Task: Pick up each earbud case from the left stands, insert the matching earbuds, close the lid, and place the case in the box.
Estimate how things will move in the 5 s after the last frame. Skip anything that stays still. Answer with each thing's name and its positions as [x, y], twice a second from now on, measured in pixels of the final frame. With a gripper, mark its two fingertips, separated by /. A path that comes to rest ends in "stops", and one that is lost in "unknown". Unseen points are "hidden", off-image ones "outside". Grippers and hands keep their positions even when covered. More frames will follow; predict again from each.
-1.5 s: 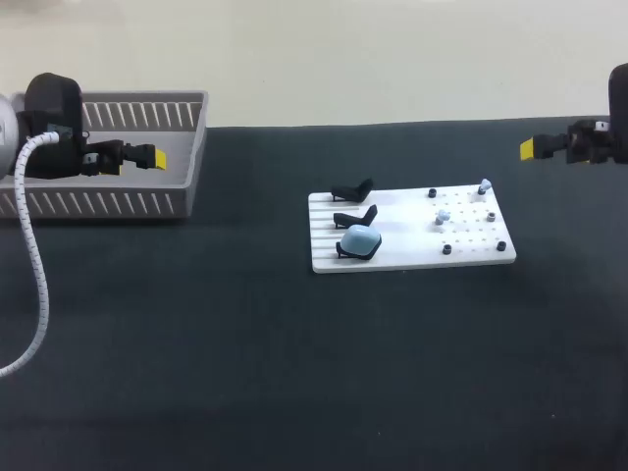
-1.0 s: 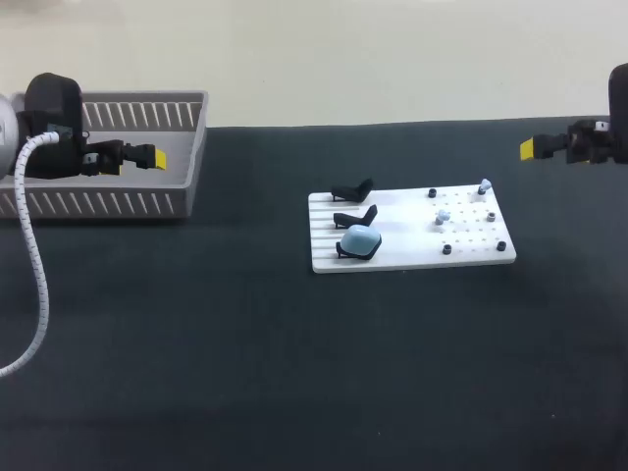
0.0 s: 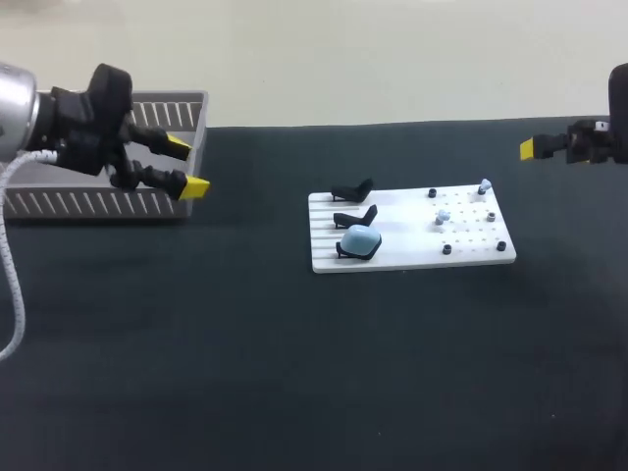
robot's left gripper: [188, 155]/[204, 189] [200, 152]/[193, 200] [233, 176]/[224, 220] [273, 202]/[266, 249] [291, 211]/[287, 251] [309, 221]/[307, 247] [325, 225]/[323, 251] [339, 226]/[336, 251] [348, 230]/[345, 255] [351, 234]/[348, 257] [355, 234]/[352, 254]

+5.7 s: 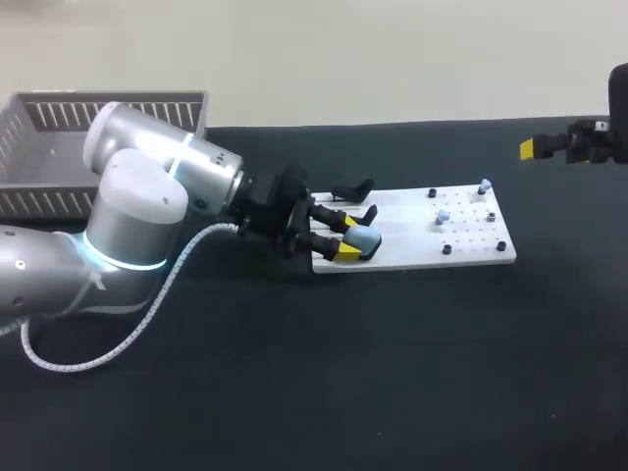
light blue earbud case: [361, 239] [360, 238] [349, 221] [338, 204] stops
robot's left gripper: [361, 235]/[358, 255] [362, 236]/[359, 250] [353, 198]/[349, 214] [340, 193]/[336, 210] stops
robot's right gripper: [523, 155]/[566, 159] [523, 155]/[566, 159] [523, 155]/[566, 159] [523, 155]/[566, 159] [523, 155]/[566, 159] [523, 155]/[566, 159] [502, 183]/[543, 178] [450, 228]/[489, 211] [390, 231]/[431, 214] [356, 215]/[401, 203] [337, 217]/[382, 207]

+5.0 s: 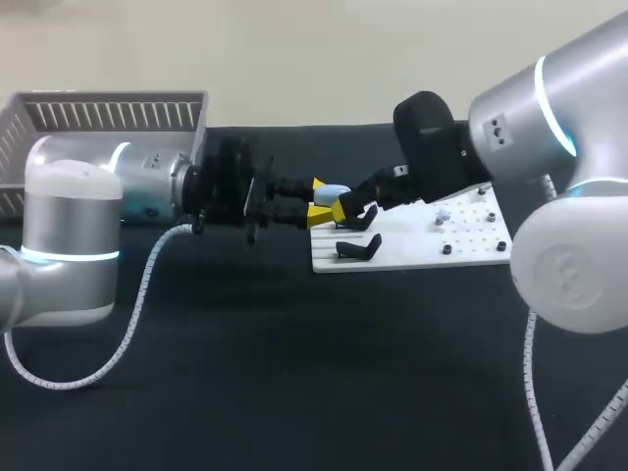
robot's right gripper: [337, 217]/[382, 207] [331, 214]/[376, 207] [332, 209]/[377, 204] [337, 186]/[382, 178] [398, 171]/[445, 149] [445, 165]/[498, 135] [459, 172]/[509, 142] [468, 184]/[493, 169] [480, 189]/[499, 178] [478, 193]/[494, 184] [478, 194]/[493, 186]

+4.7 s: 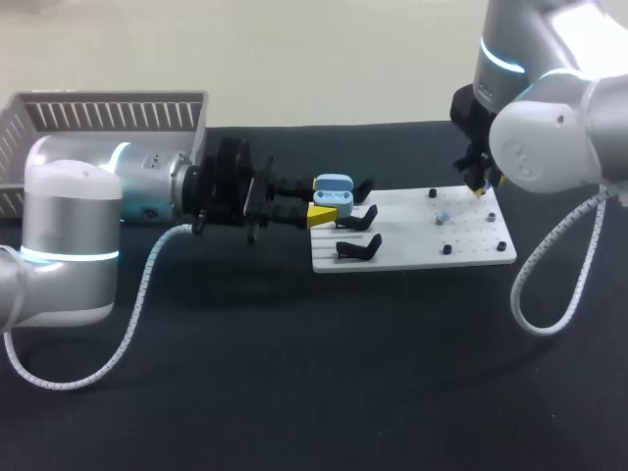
light blue earbud: [485, 185] [485, 185] [485, 185] hidden hidden [455, 182] [455, 182] [409, 187] [383, 186] [357, 185] [340, 184]
robot's right gripper: [478, 195]/[494, 186] [478, 194]/[493, 186] [481, 193]/[491, 188] [479, 187]/[487, 183] [459, 183]/[470, 180] [447, 188]/[460, 186] [447, 190]/[460, 189] [400, 194]/[414, 196] [387, 188]/[401, 191] [352, 181]/[364, 186] [332, 187]/[345, 192]

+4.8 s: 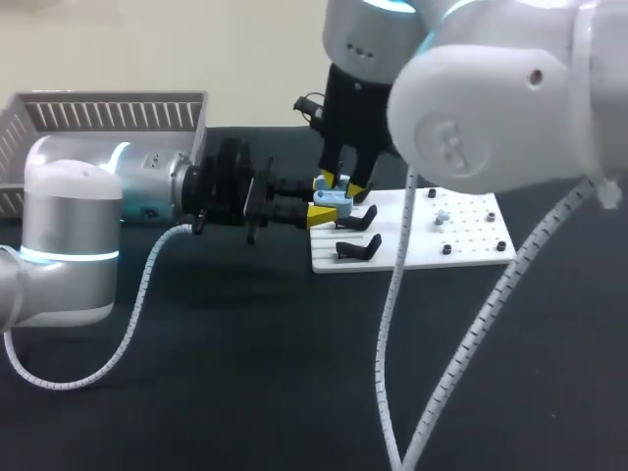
robot's right gripper: [337, 190]/[350, 196] [329, 188]/[341, 193] [328, 189]/[340, 194] [332, 190]/[344, 195] [332, 192]/[346, 198] [318, 184]/[381, 202] [398, 196]/[460, 215] [432, 210]/[471, 218] [434, 218]/[464, 224] stops

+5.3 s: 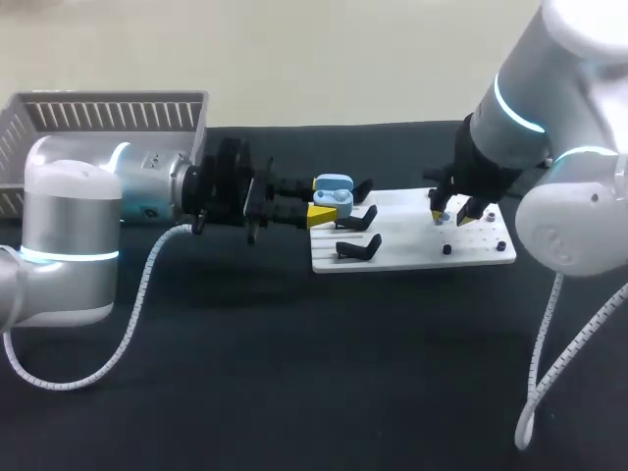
light blue earbud: [443, 216] [443, 216] [439, 212] [427, 202] [395, 186] [346, 185] [329, 189] [327, 187] [328, 188] [327, 190] [327, 194]
robot's right gripper: [438, 219]/[458, 223] [440, 218]/[454, 222] [439, 216]/[449, 219] [427, 203]/[439, 204] [389, 185]/[402, 182] [335, 189]/[347, 184] [319, 194]/[331, 189] [319, 189]/[331, 185] [322, 190]/[334, 186] [320, 193]/[332, 189] [306, 196]/[333, 187]

